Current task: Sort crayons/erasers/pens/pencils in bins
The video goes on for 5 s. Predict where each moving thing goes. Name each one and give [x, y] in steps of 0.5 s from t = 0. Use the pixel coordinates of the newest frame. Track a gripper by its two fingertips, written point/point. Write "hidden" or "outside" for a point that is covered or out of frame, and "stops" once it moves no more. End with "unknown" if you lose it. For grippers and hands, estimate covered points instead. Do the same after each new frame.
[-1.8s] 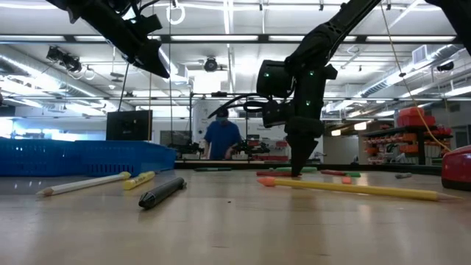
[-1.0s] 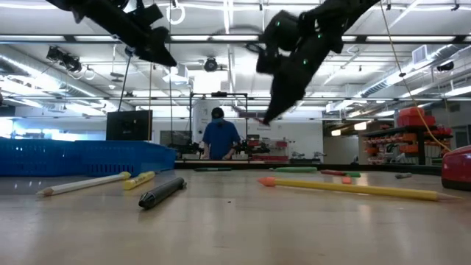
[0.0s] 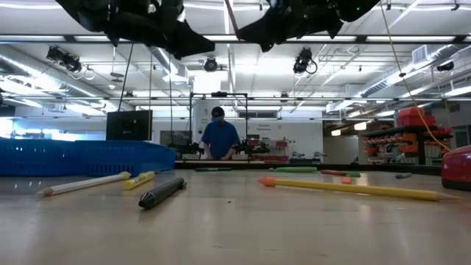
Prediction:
red crayon: [233, 19] [228, 38] [224, 40] [223, 37] [223, 36] [224, 35] [224, 35] [224, 39] [213, 64] [181, 97] [137, 116]
robot's left gripper: [214, 48]/[215, 46] [218, 42]/[216, 39] [218, 45]/[215, 39] [223, 36]/[219, 31] [225, 34]/[222, 29] [227, 27]/[223, 24] [225, 27]/[224, 26] [226, 30]/[225, 29] [221, 52]/[221, 53] [183, 100]/[183, 101] [145, 111]/[146, 112]
robot's right gripper: [237, 33]/[236, 34] [232, 52]/[232, 53] [230, 54]/[229, 55] [228, 51]/[228, 51] [228, 50]/[228, 51] [228, 51]/[228, 51] [228, 51]/[228, 51] [229, 51]/[228, 52] [237, 74]/[237, 75] [256, 106]/[255, 107] [259, 119]/[259, 119]

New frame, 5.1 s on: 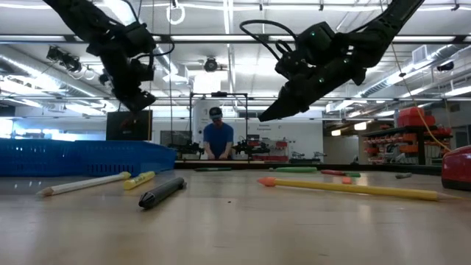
red crayon: [129, 120] [116, 130] hidden hidden hidden hidden hidden hidden hidden hidden hidden
red crayon: [334, 173] [334, 173] [334, 173] [334, 173] [334, 173] [334, 173] [334, 173] [335, 173] [335, 173] [323, 173] [302, 175]
robot's left gripper: [135, 111]/[137, 112] [122, 120]/[124, 121] [115, 137]/[117, 138] [110, 138]/[117, 142] [129, 106]/[138, 111] [161, 66]/[167, 70] [158, 39]/[163, 41] [159, 38]/[164, 40] [159, 38]/[164, 40] [159, 40]/[164, 41] [158, 42]/[163, 43]
robot's right gripper: [259, 119]/[259, 119] [254, 108]/[254, 109] [251, 101]/[251, 102] [251, 100]/[250, 101] [263, 124]/[265, 125] [297, 151]/[302, 150] [316, 166]/[323, 165] [327, 174]/[333, 173] [326, 175]/[331, 174] [316, 171]/[316, 171] [290, 153]/[290, 153]

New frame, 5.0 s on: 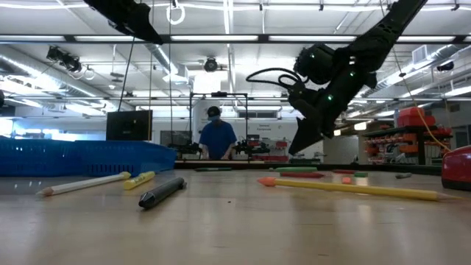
red crayon: [302, 175] [286, 176] [275, 177] [272, 177] [266, 176] [262, 176] [259, 176] [259, 177] [261, 177] [259, 144] [259, 96]
robot's right gripper: [290, 153]/[290, 153] [283, 121]/[284, 124] [289, 177]/[291, 176] [294, 183]/[293, 182] [289, 179]/[289, 179] [271, 108]/[271, 109] [257, 161]/[258, 161] [262, 176]/[263, 175] [268, 183]/[268, 182] [267, 155]/[267, 155] [264, 91]/[264, 92]

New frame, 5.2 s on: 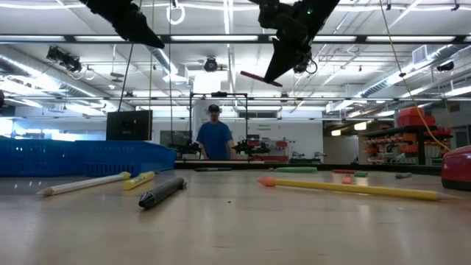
red crayon: [261, 79] [252, 50] [237, 24] [235, 19] [238, 24] [238, 26] [234, 33] [207, 56] hidden hidden hidden
robot's left gripper: [163, 44]/[165, 47] [183, 24]/[182, 23] [206, 28]/[203, 23] [235, 30]/[229, 21] [241, 15]/[234, 5] [241, 19]/[240, 15] [236, 30]/[235, 28] [217, 50]/[216, 48] [178, 93]/[179, 92] [134, 121]/[135, 122] [122, 143]/[125, 143]
robot's right gripper: [266, 82]/[267, 82] [257, 54]/[257, 54] [240, 28]/[240, 29] [238, 24]/[238, 25] [240, 29]/[240, 30] [240, 30]/[240, 31] [241, 32]/[242, 34] [258, 60]/[261, 64] [289, 134]/[291, 134] [273, 120]/[277, 122] [255, 97]/[260, 101]

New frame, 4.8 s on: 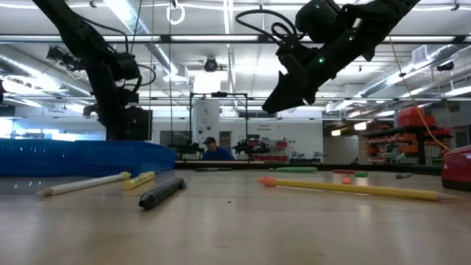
yellow pencil with orange eraser cap: [347, 180] [347, 180] [347, 180] [347, 180] [347, 180] [347, 180] [347, 180] [347, 180] [347, 180] [359, 180] [378, 180]
robot's left gripper: [121, 139]/[123, 139] [120, 141]/[123, 142] [141, 100]/[144, 100] [159, 39]/[160, 38] [152, 13]/[153, 11] [149, 9]/[149, 8] stops
robot's right gripper: [263, 109]/[268, 112] [254, 94]/[257, 97] [294, 134]/[300, 131] [264, 132]/[270, 133] [223, 145]/[225, 141] [244, 164]/[244, 162] [295, 146]/[295, 146] [316, 136]/[304, 136] [357, 172]/[339, 169] [353, 180]/[337, 177] [354, 190]/[342, 187]

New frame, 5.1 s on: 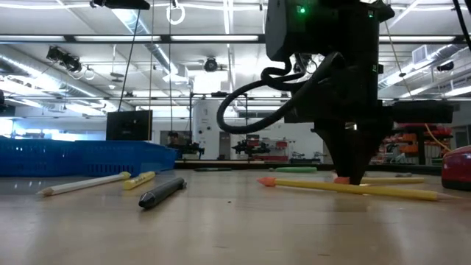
yellow pencil with orange eraser cap: [382, 180] [327, 120] [272, 59] [230, 25] [200, 20] [195, 22] [196, 23] [196, 23] [197, 24] [180, 38] [147, 61]
robot's left gripper: [150, 8]/[150, 7] [151, 2]/[151, 2] [157, 3]/[157, 3] outside outside [196, 7]/[192, 5] [204, 8]/[204, 5] [204, 7]/[204, 5] [204, 8]/[204, 7] [193, 30]/[193, 30] [148, 61]/[149, 62]
robot's right gripper: [351, 190]/[342, 188] [311, 155]/[309, 155] [248, 27]/[247, 27] outside outside outside outside outside outside outside/[203, 5] [221, 46]/[218, 54]

